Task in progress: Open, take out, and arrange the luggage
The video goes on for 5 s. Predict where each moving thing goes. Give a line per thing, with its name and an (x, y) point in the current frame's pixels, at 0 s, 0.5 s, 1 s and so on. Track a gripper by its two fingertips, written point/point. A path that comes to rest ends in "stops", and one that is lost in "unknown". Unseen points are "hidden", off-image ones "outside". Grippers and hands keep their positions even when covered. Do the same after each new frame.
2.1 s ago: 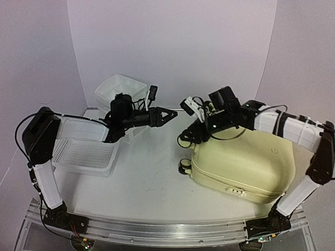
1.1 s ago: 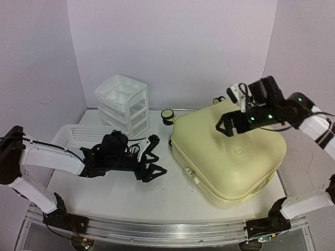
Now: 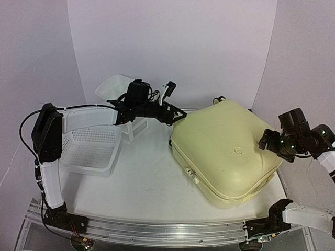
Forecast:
pale yellow suitcase: (227, 151) (216, 141) (208, 133) stops
robot's left gripper: (178, 111)/(186, 115) (177, 114)/(185, 118) (164, 118)/(173, 122) (162, 122)/(171, 126) (160, 123)/(169, 127) (158, 127)/(167, 131) (154, 129)/(163, 133) (152, 132)/(161, 136) (151, 130)/(160, 134) (150, 121)/(159, 128) (148, 127)/(155, 136)
robot's right gripper: (260, 143)/(279, 152) (253, 127)/(270, 137) (230, 115)/(249, 117) (208, 169)/(227, 161) (201, 162)/(215, 163) (204, 161)/(214, 163) (201, 163)/(213, 165) (204, 162)/(210, 163) (208, 163)/(208, 163) (215, 165)/(215, 165) (226, 168)/(226, 168)

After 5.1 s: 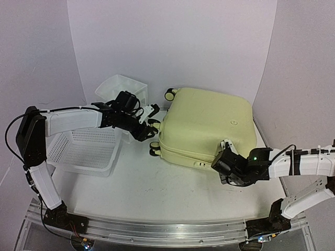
pale yellow suitcase: (206, 131) (207, 131) (210, 131) (212, 131) (215, 132) (215, 132) (214, 132) (208, 132) (199, 129) stops
robot's left gripper: (146, 127)/(153, 135) (148, 131)/(153, 135) (150, 133)/(153, 135) (143, 125)/(145, 126) (145, 118)/(150, 121) (157, 130)/(163, 135) (176, 150)/(184, 156) (157, 136)/(167, 142) (156, 129)/(165, 135) (152, 129)/(161, 134) (147, 129)/(156, 133)
robot's right gripper: (228, 168)/(228, 168) (237, 167)/(237, 167) (250, 165)/(250, 165) (260, 162)/(260, 162) (258, 164)/(270, 165) (250, 141)/(272, 141) (250, 120)/(264, 132) (238, 131)/(251, 141) (206, 166)/(224, 165) (199, 180)/(217, 172) (201, 176)/(212, 173)

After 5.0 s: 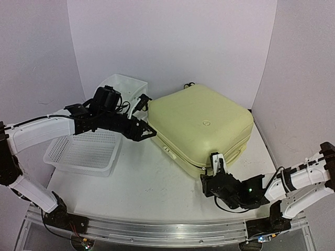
robot's left gripper: (147, 129)/(156, 134) (150, 128)/(158, 133) (184, 130)/(191, 139) (196, 134)/(201, 148) (215, 132)/(219, 148) (211, 129)/(217, 143) (206, 127)/(213, 141) (203, 126)/(210, 139) (200, 129)/(207, 142) (196, 137)/(202, 150) (210, 129)/(219, 147)
robot's right gripper: (201, 176)/(213, 173) (207, 174)/(207, 174) (232, 169)/(232, 169) (230, 165)/(230, 165) (220, 167)/(220, 167) (229, 165)/(229, 165) (236, 154)/(236, 154) (248, 142)/(248, 142) (251, 129)/(251, 129) (247, 135)/(247, 135) (231, 160)/(231, 160)

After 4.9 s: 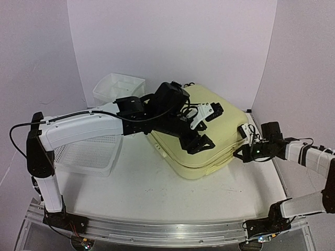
pale yellow suitcase: (195, 129) (194, 132) (194, 132) (194, 130) (193, 128) (193, 128) (193, 128) (193, 128) (192, 128) (187, 129) (186, 129)
robot's left gripper: (205, 130)/(213, 147) (205, 129)/(213, 147) (203, 130)/(212, 148) (199, 130)/(209, 146) (196, 129)/(207, 145) (224, 146)/(230, 165) (227, 167)/(229, 185) (225, 156)/(229, 175) (220, 165)/(223, 179) (199, 171)/(203, 183) (199, 171)/(203, 184)
robot's right gripper: (234, 154)/(234, 154) (235, 160)/(235, 160) (247, 154)/(247, 154) (250, 145)/(250, 145) (249, 141)/(250, 141) (249, 146)/(254, 148) (254, 140)/(267, 148) (256, 137)/(268, 147) (255, 139)/(268, 149) (243, 143)/(254, 152) (233, 153)/(239, 155)

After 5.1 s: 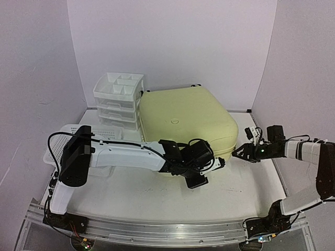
robot's left gripper: (199, 171)/(203, 184) (202, 169)/(206, 182) (199, 169)/(204, 182) (198, 169)/(203, 182) (197, 168)/(202, 181) (197, 168)/(202, 180) (197, 168)/(202, 179) (197, 167)/(202, 177) (200, 153)/(209, 170) (135, 116)/(149, 116) (142, 131)/(155, 126)
robot's right gripper: (233, 154)/(238, 155) (230, 154)/(233, 153) (231, 155)/(237, 153) (230, 153)/(235, 150) (234, 152)/(234, 151) (236, 151)/(236, 151) (237, 143)/(237, 143) (230, 132)/(230, 132) (242, 126)/(256, 131) (228, 104)/(239, 115) (215, 109)/(226, 121)

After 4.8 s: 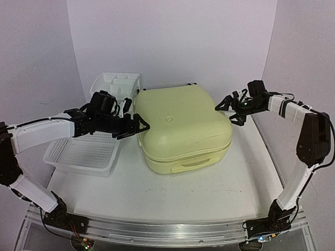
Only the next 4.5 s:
pale yellow suitcase: (182, 127) (189, 127) (206, 126) (206, 125) (206, 125) (207, 125) stops
robot's left gripper: (135, 132)/(149, 127) (151, 130)/(164, 126) (190, 153)/(203, 153) (165, 137)/(177, 137) (155, 127)/(168, 121) (168, 122)/(178, 117) (182, 133)/(193, 129) (181, 127)/(190, 129) (170, 89)/(183, 94) (169, 94)/(182, 98)
robot's right gripper: (216, 109)/(227, 120) (225, 113)/(237, 124) (243, 136)/(257, 148) (247, 108)/(263, 115) (236, 97)/(249, 105) (239, 103)/(251, 111) (245, 116)/(259, 124) (249, 127)/(263, 139) (246, 127)/(257, 143) (247, 129)/(258, 144)

